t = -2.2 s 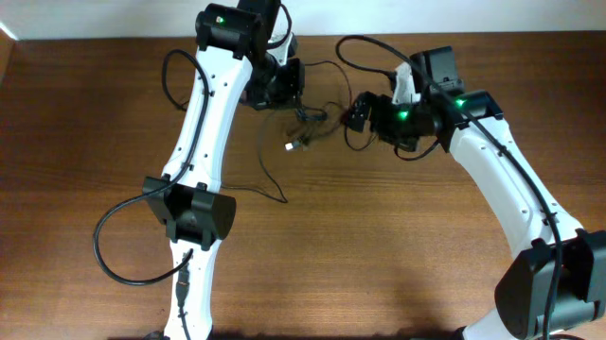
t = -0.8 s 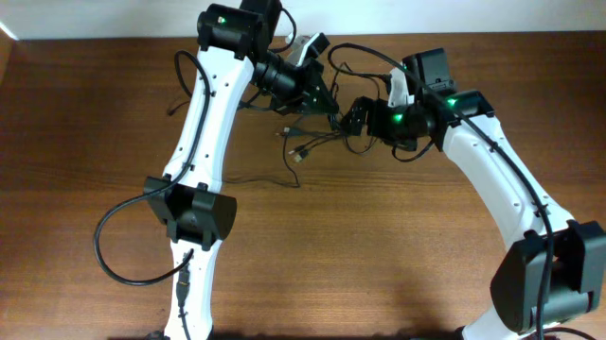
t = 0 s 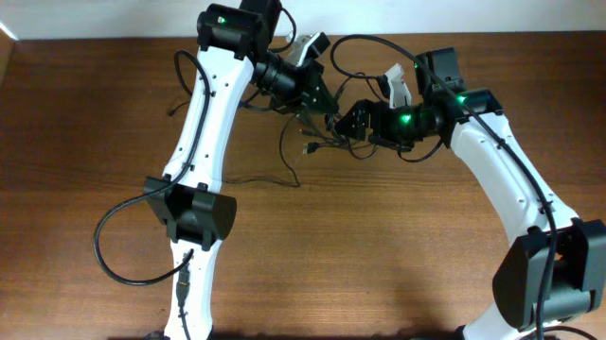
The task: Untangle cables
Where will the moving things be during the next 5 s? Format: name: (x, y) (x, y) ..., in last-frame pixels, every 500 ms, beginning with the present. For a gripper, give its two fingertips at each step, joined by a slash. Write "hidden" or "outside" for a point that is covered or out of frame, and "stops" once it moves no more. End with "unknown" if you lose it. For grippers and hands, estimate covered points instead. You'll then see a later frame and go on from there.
long thin black cable: (287, 149) (293, 147) (296, 144) (292, 139) (266, 135) (308, 149) (319, 148) (315, 144) (314, 150) (317, 150) (330, 139)
thick black USB cable: (337, 127) (347, 124) (350, 118) (345, 105) (308, 109) (336, 111) (355, 111) (353, 107) (349, 114) (352, 120) (360, 124)
short thin black cable: (356, 121) (367, 119) (373, 120) (371, 126) (351, 125) (362, 125) (375, 120) (374, 120) (368, 119) (370, 119) (379, 119)
robot's left gripper: (338, 108)/(338, 108) (343, 108)/(343, 108) (331, 104)/(331, 104) (292, 106)/(292, 106) (246, 104)/(246, 104) (354, 88)/(354, 88) (381, 84)/(381, 84) (358, 70)/(358, 70) (354, 88)/(354, 88) (368, 90)/(368, 90) (371, 87)/(371, 87)
robot's right gripper: (336, 129)/(367, 138) (345, 134)/(383, 144) (371, 132)/(410, 147) (392, 131)/(430, 151) (420, 132)/(457, 155) (384, 122)/(411, 143) (384, 129)/(418, 145) (424, 133)/(464, 152) (379, 126)/(409, 139) (378, 131)/(412, 143) (398, 135)/(437, 150)

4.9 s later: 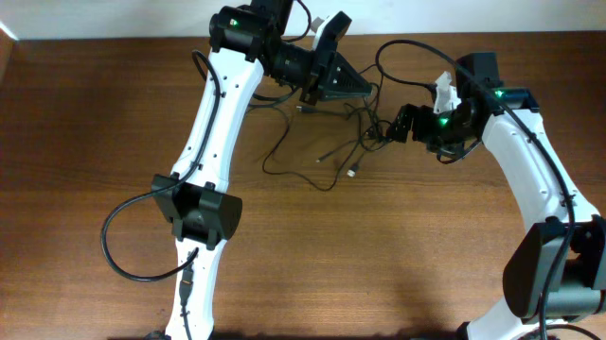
long thin black cable: (320, 149) (352, 129) (361, 131) (331, 141) (339, 138) (323, 149) (320, 171) (320, 174) (320, 174) (329, 166) (341, 155)
thick black USB cable: (356, 125) (362, 121) (357, 121) (341, 133) (342, 134) (342, 132) (342, 132) (342, 132) (342, 132) (353, 125) (366, 117)
short thin black cable: (373, 120) (402, 127) (415, 137) (367, 125) (363, 123) (363, 124) (363, 124) (365, 124) (369, 124) (377, 119) (385, 113)
robot's left gripper: (371, 88)/(371, 88) (326, 90)/(326, 90) (254, 88)/(254, 88) (245, 95)/(245, 95) (305, 72)/(305, 72) (220, 95)/(266, 81) (257, 102)/(295, 98) (317, 154)/(342, 158) (343, 179)/(357, 181) (342, 169)/(358, 168) (347, 166)/(347, 166)
robot's right gripper: (390, 133)/(428, 146) (436, 144)/(477, 165) (465, 147)/(503, 175) (432, 125)/(461, 151) (394, 132)/(427, 148) (396, 132)/(430, 149) (396, 131)/(430, 148) (401, 127)/(434, 144) (431, 131)/(463, 154) stops

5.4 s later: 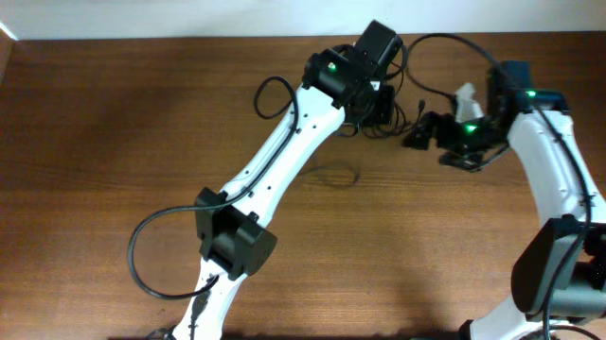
thick black USB cable: (377, 110) (371, 112) (370, 114) (373, 115) (377, 116) (373, 116) (366, 114) (364, 112) (365, 112) (360, 110) (357, 117)
short thin black cable: (392, 108) (386, 110) (383, 112) (386, 114) (389, 114) (387, 113) (382, 114) (381, 116) (382, 117) (381, 118) (379, 123)
robot's left gripper: (374, 115)/(374, 115) (360, 116)/(360, 116) (356, 118)/(356, 118) (365, 123)/(365, 123) (379, 131)/(379, 131) (371, 114)/(371, 114) (360, 99)/(360, 99) (356, 93)/(356, 93) (359, 84)/(359, 84) (336, 73)/(336, 73) (318, 63)/(318, 63)
robot's right gripper: (402, 143)/(435, 159) (382, 135)/(410, 150) (381, 131)/(408, 146) (382, 131)/(408, 146) (400, 138)/(436, 154) (393, 135)/(429, 151) (386, 128)/(418, 144) (388, 130)/(421, 145) (392, 129)/(427, 143) (388, 125)/(422, 139) (387, 127)/(422, 141)

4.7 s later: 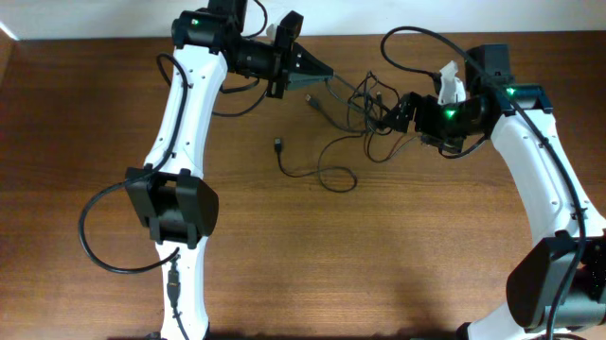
long thin black cable: (343, 153) (344, 160) (345, 167) (347, 172) (347, 172) (347, 172) (347, 167) (347, 162) (344, 160) (342, 167) (343, 170)
thick black USB cable: (358, 110) (356, 122) (355, 135) (353, 145) (353, 145) (353, 145) (356, 140) (359, 134) (354, 134) (354, 144) (359, 147)
short thin black cable: (380, 119) (379, 126) (378, 133) (379, 139) (384, 141) (387, 143) (386, 136) (384, 128) (375, 129) (373, 141) (377, 141)
robot's left gripper: (330, 70)/(330, 70) (318, 63)/(318, 63) (299, 65)/(299, 64) (292, 107)/(308, 98) (305, 135)/(337, 135) (365, 185)/(388, 188) (382, 182)/(382, 182) (389, 133)/(389, 133) (367, 136)/(367, 136) (355, 146)/(355, 146) (370, 152)/(370, 152)
robot's right gripper: (389, 123)/(424, 139) (397, 131)/(435, 146) (398, 134)/(436, 151) (404, 139)/(441, 157) (443, 133)/(476, 159) (453, 136)/(485, 164) (452, 139)/(485, 167) (406, 146)/(443, 163) (392, 144)/(428, 160) (380, 136)/(410, 152) (381, 139)/(411, 155)

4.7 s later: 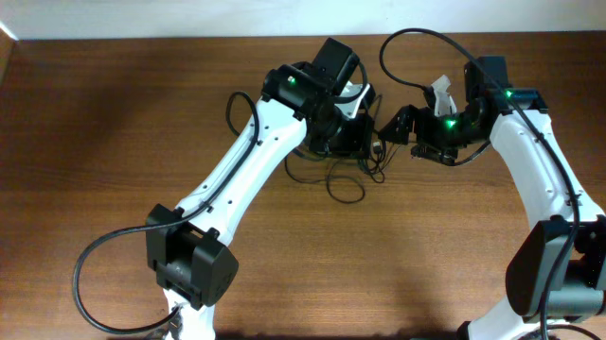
long thin black cable: (343, 170) (343, 170) (344, 170) (349, 174) (350, 176) (350, 176) (350, 176) (354, 176) stops
short thin black cable: (377, 144) (378, 139) (381, 135) (382, 150) (383, 155) (383, 155) (383, 155) (385, 154) (387, 154) (389, 150) (387, 141)
robot's left gripper: (366, 154)/(366, 154) (372, 147)/(372, 147) (377, 144)/(377, 144) (337, 109)/(339, 107) (327, 125)/(332, 122) (325, 185)/(363, 187) (336, 198)/(359, 196) (352, 182)/(376, 179) (369, 183)/(376, 182) (408, 164)/(408, 164) (390, 111)/(390, 111)
robot's right gripper: (380, 135)/(410, 151) (380, 141)/(410, 157) (394, 149)/(432, 165) (409, 147)/(449, 164) (416, 148)/(458, 164) (420, 145)/(461, 162) (428, 142)/(467, 162) (428, 142)/(467, 162) (428, 142)/(467, 162) (420, 150)/(459, 170) (406, 153)/(446, 169)

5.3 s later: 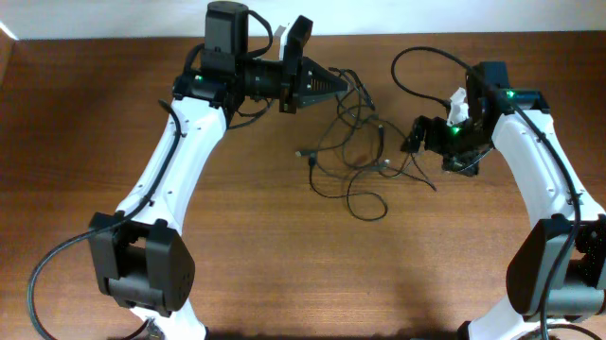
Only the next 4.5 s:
long thin black cable: (360, 175) (356, 172) (353, 171) (351, 171) (344, 169) (343, 169) (343, 169) (342, 154) (343, 146) (347, 147)
thick black USB cable: (344, 137) (333, 144) (326, 149) (324, 150) (320, 149) (319, 148) (319, 148) (313, 141) stops
short thin black cable: (380, 140) (378, 145) (377, 148) (378, 149) (378, 149) (378, 149) (378, 149) (380, 126) (383, 99) (388, 73)
robot's left gripper: (347, 87)/(347, 87) (326, 99)/(326, 99) (316, 102)/(316, 102) (299, 137)/(299, 137) (188, 135)/(229, 124) (188, 138)/(235, 125) (188, 138)/(235, 125) (189, 138)/(236, 125) (190, 137)/(236, 124) (220, 132)/(265, 119)
robot's right gripper: (400, 147)/(438, 164) (391, 138)/(425, 156) (395, 142)/(430, 158) (394, 141)/(429, 159) (391, 141)/(426, 158) (399, 145)/(440, 161) (407, 157)/(446, 170) (413, 155)/(413, 155) (483, 25)/(483, 25) (461, 9)/(461, 9)

